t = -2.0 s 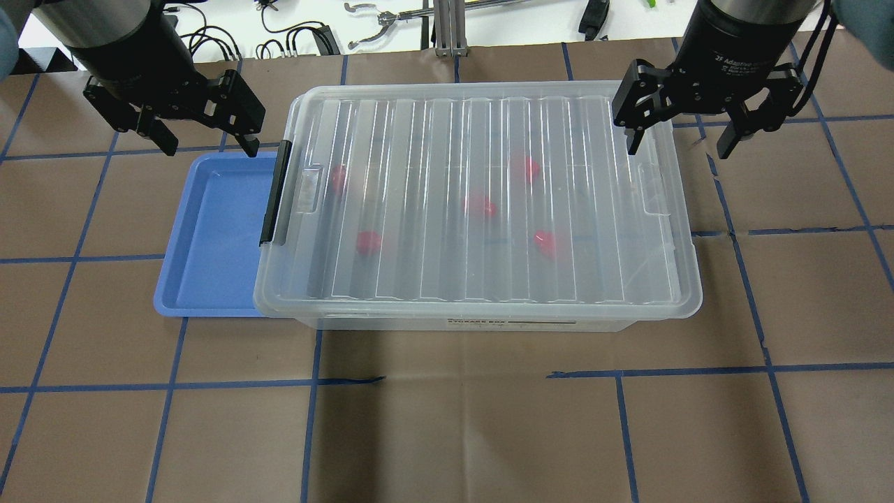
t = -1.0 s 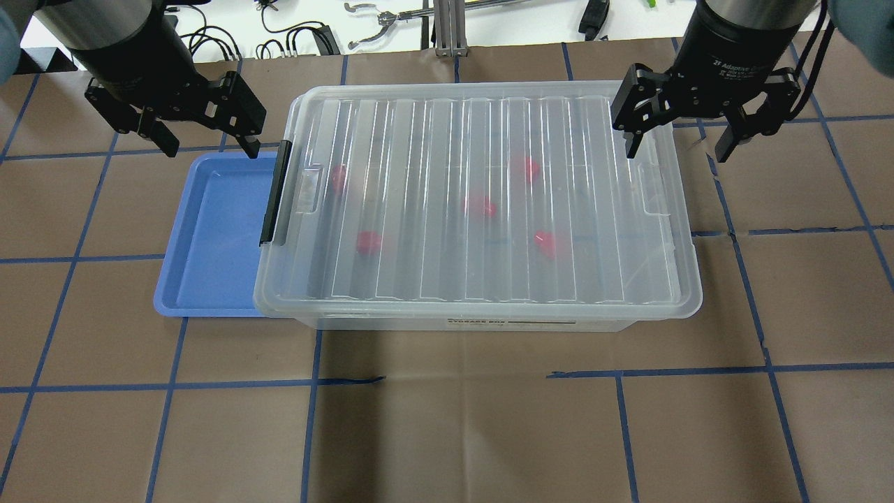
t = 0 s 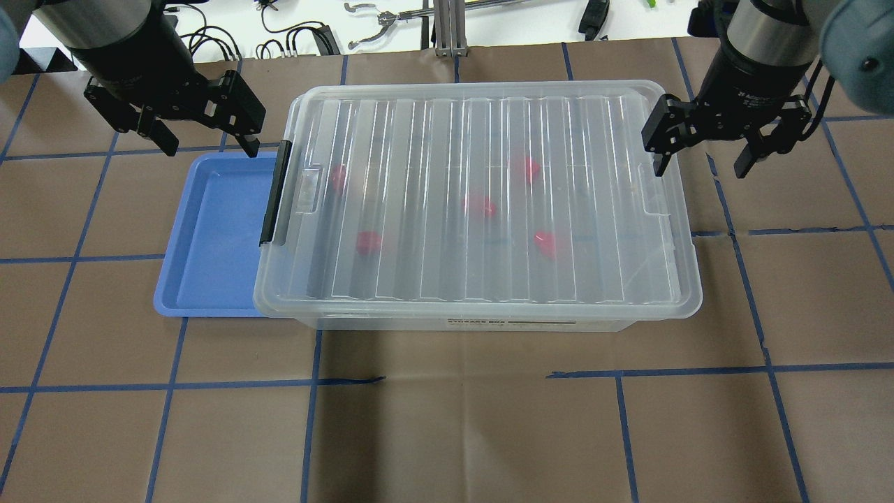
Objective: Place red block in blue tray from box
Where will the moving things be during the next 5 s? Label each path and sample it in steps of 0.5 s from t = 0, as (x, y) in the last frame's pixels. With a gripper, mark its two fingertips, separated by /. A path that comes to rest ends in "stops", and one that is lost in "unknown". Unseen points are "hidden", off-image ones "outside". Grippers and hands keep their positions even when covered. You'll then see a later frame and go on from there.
clear plastic box lid: (479, 196) (479, 196) (479, 196) (490, 195) (501, 195) (514, 194) (533, 194) (559, 194) (577, 196) (605, 198) (624, 200)
robot's left gripper: (178, 149)/(252, 150) (177, 148)/(251, 148) (177, 149)/(252, 149) (178, 149)/(253, 150) (177, 148)/(252, 149) (177, 147)/(252, 148) (177, 147)/(252, 148) (177, 148)/(252, 149) (177, 148)/(252, 150) (177, 147)/(250, 155) (192, 143)/(250, 173)
robot's right gripper: (659, 172)/(733, 173) (667, 192)/(734, 193) (664, 211)/(728, 212) (671, 219)/(734, 220) (688, 219)/(749, 218) (705, 216)/(766, 212) (729, 219)/(791, 212) (753, 220)/(815, 211) (777, 221)/(839, 213) (796, 218)/(860, 208) (816, 219)/(882, 210)

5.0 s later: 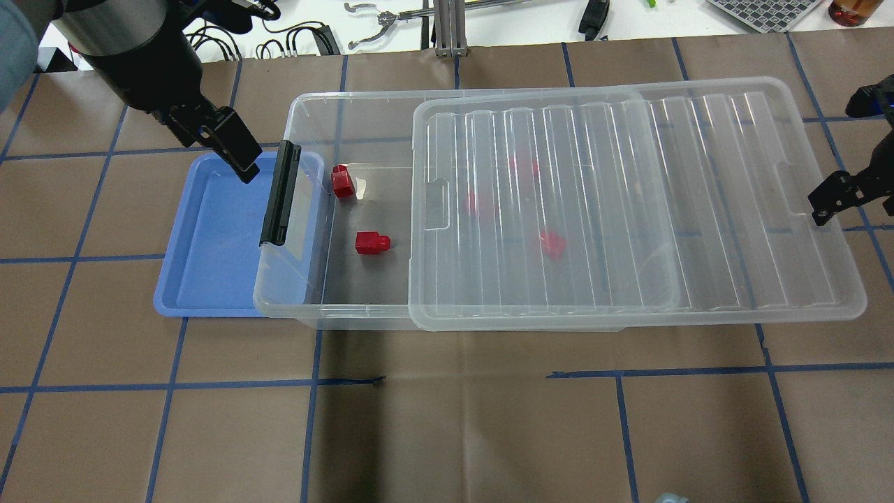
clear plastic box lid: (626, 200) (637, 202) (647, 203) (655, 204) stops
red block: (372, 243) (372, 243) (372, 243) (372, 243) (372, 243) (372, 243) (372, 243) (372, 243) (373, 242) (332, 216) (288, 189)
robot's left gripper: (194, 143)/(250, 174) (220, 137)/(249, 187) (275, 142)/(283, 197) (309, 164)/(311, 217) (341, 187)/(340, 235) (357, 204)/(356, 248) (361, 222)/(361, 264) (364, 229)/(364, 264) (364, 230)/(364, 247) (349, 204)/(350, 222) (304, 177)/(303, 197)
robot's right gripper: (818, 219)/(884, 210) (835, 223)/outside (841, 226)/outside (853, 228)/outside (853, 228)/outside (852, 233)/outside (850, 241)/outside (861, 226)/outside (865, 191)/outside (800, 142)/(884, 145) (696, 134)/(779, 141)

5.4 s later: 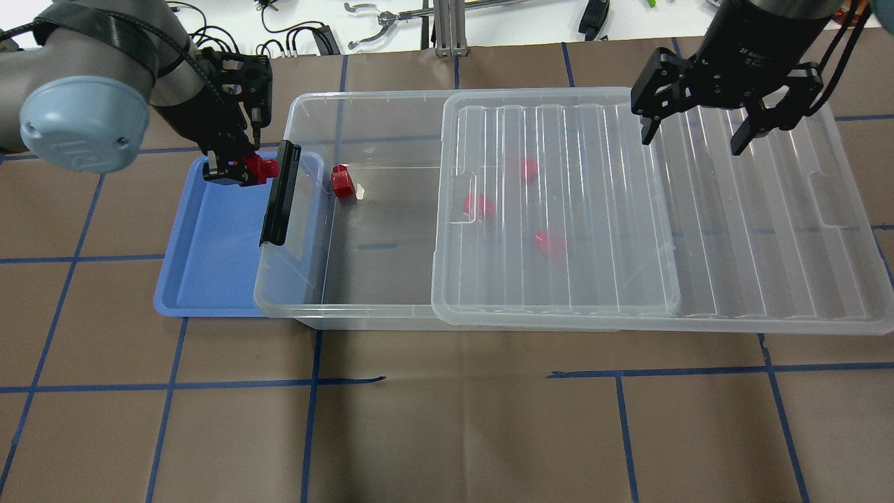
clear plastic box lid: (655, 207) (655, 207) (655, 207) (655, 207) (655, 207) (655, 207) (655, 207) (655, 207) (653, 207) (642, 206) (625, 204)
red block: (256, 169) (243, 193) (235, 212) (236, 221) (237, 230) (240, 240) stops
robot's left gripper: (251, 162)/(251, 181) (218, 179)/(217, 198) (229, 204)/(229, 221) (231, 213)/(230, 230) (229, 221)/(228, 237) (230, 216)/(229, 242) (215, 193)/(217, 237) (204, 167)/(217, 211) (202, 147)/(232, 190) (185, 122)/(246, 145) (178, 151)/(252, 152)
robot's right gripper: (650, 140)/(732, 149) (644, 140)/(725, 150) (671, 136)/(751, 142) (783, 128)/(858, 127) (866, 149)/outside outside outside (885, 235)/outside (869, 242)/outside (860, 241)/outside (836, 243)/outside

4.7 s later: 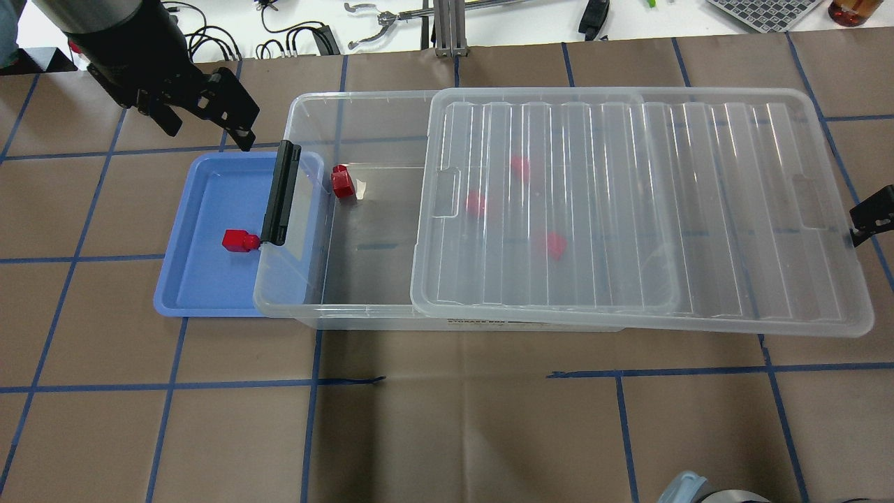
clear plastic box lid: (636, 205) (618, 203) (593, 200) (572, 197) (552, 196) (535, 196) (527, 196) (527, 196) (527, 196) (520, 196) (501, 196)
robot's left gripper: (180, 130)/(248, 143) (181, 160)/(256, 156) stops
robot's right gripper: (852, 243)/outside (829, 243)/(891, 256) (806, 239)/(867, 250) (785, 232)/(845, 242) (764, 227)/(823, 236) (748, 223)/(808, 233) (732, 220)/(793, 231) (713, 219)/(773, 229) (686, 218)/(744, 228) (662, 222)/(718, 231) (641, 222)/(697, 233)

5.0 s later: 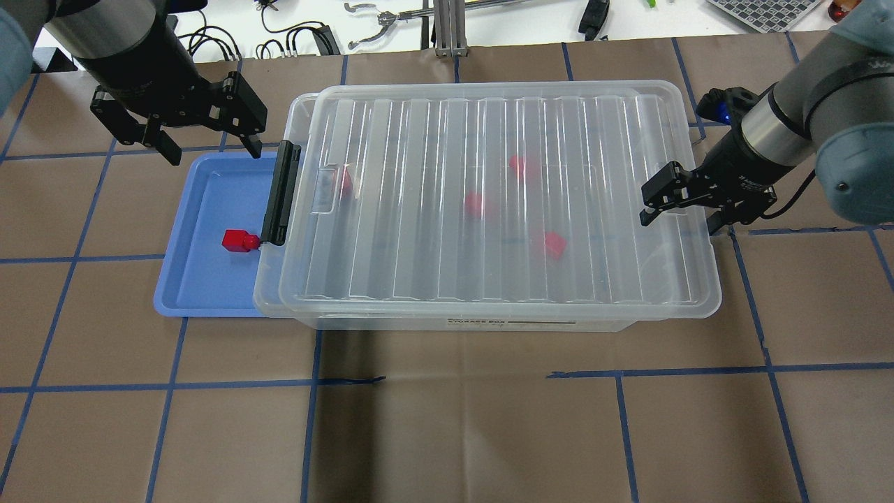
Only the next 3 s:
clear plastic box lid: (500, 196) (484, 196) stops
robot's right gripper: (640, 222)/(696, 233) (626, 223)/(681, 234) (634, 212)/(691, 220) (660, 164)/(724, 170) (629, 138)/(703, 144) (615, 130)/(695, 132) (629, 128)/(710, 129)

